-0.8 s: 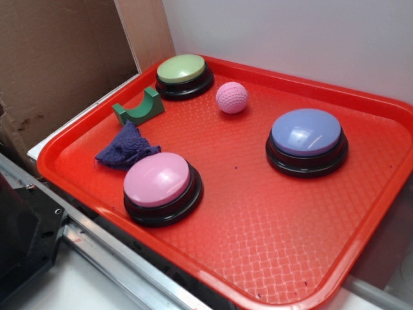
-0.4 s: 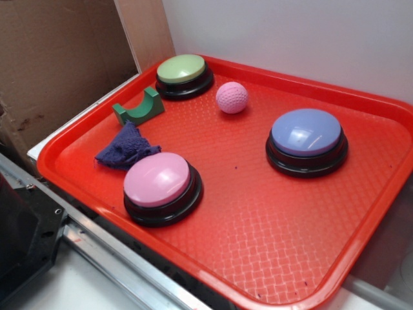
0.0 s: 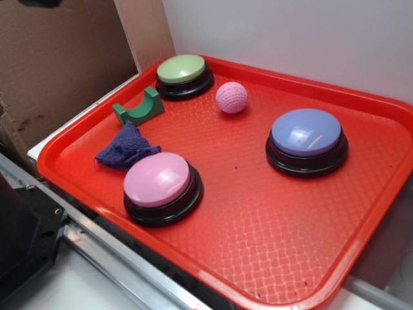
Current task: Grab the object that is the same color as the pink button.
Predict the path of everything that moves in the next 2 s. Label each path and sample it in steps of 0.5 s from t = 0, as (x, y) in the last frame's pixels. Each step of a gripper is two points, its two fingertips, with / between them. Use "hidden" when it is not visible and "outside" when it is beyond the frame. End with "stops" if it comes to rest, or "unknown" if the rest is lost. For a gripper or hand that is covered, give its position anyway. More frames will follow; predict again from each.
robot's right gripper: outside/(54, 0) (101, 33)/(154, 22) (177, 75)/(223, 60) (213, 99)/(255, 82) (221, 103)/(259, 91)

